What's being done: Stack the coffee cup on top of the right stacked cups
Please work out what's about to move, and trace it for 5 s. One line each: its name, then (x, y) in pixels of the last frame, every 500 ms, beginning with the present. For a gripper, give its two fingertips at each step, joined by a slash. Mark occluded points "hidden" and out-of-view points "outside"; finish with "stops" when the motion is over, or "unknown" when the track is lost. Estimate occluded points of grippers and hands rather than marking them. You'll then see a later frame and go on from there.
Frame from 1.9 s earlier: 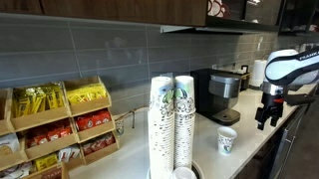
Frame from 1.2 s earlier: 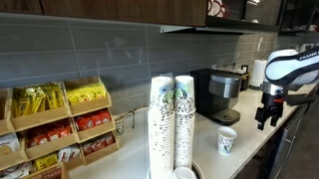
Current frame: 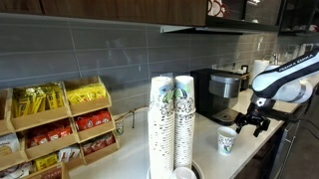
patterned paper coffee cup: (226, 140) (222, 140) (217, 139) (207, 146) (205, 147) (205, 147) (205, 147) (205, 147) (205, 147) (205, 147) (205, 142)
gripper: (255, 136)/(238, 133) (248, 141)/(231, 135) (244, 143)/(227, 137) (240, 143)/(223, 137) (236, 141)/(218, 135) (235, 140)/(217, 133) (230, 143)/(213, 133) (229, 147)/(213, 136) (226, 149)/(210, 138) (223, 150)/(209, 139) (219, 152)/(207, 141)

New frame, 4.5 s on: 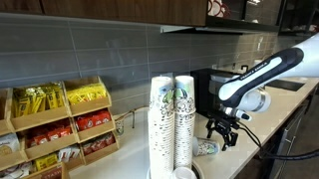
patterned paper coffee cup: (205, 147) (205, 142) (204, 137) (204, 132) (209, 118) (211, 113) (210, 110) (208, 93) (208, 76) (208, 74) (205, 61)
gripper: (223, 150)/(209, 139) (220, 152)/(207, 141) (215, 150)/(207, 142) (213, 134)/(205, 127) (216, 117)/(208, 111) (218, 110)/(210, 104) (218, 110)/(210, 104) (212, 89)/(205, 83) (210, 73)/(205, 67) (209, 72)/(205, 66) (205, 58)/(203, 53)

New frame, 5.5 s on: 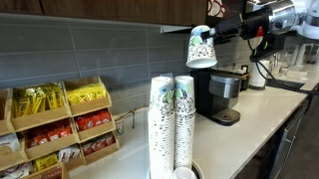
patterned paper coffee cup: (201, 48) (197, 45) (196, 47) (193, 52) (190, 57) (189, 60) (187, 64) (185, 69) (185, 75) (185, 81) (185, 81)
gripper: (201, 43)/(201, 38) (197, 39)/(199, 35) (196, 41)/(198, 37) (192, 40)/(197, 39) (189, 49)/(193, 50) (188, 50)/(191, 53) (185, 53)/(188, 56) (184, 57)/(187, 61) (187, 55)/(191, 61) (188, 50)/(193, 55) (191, 47)/(195, 52)

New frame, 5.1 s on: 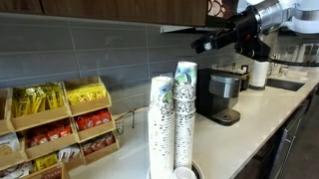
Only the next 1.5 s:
gripper: (191, 47)/(195, 52) (189, 49)/(193, 55) (197, 41)/(198, 45) (210, 35)/(211, 36)

